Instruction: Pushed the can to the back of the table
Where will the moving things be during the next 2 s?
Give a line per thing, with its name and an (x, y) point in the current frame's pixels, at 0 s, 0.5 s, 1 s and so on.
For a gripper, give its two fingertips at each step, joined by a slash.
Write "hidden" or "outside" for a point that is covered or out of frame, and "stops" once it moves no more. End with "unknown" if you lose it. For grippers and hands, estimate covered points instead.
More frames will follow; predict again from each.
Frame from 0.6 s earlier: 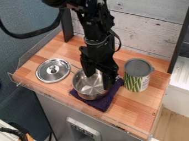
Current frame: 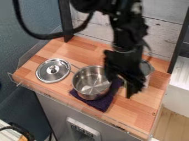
green bean can with gray lid: (138, 75) (137, 74) (140, 64) (139, 58) (137, 57)
black robot gripper: (110, 81)/(128, 98) (132, 88)/(150, 103) (139, 84)/(156, 96) (132, 77)/(150, 87) (122, 72)/(140, 82)

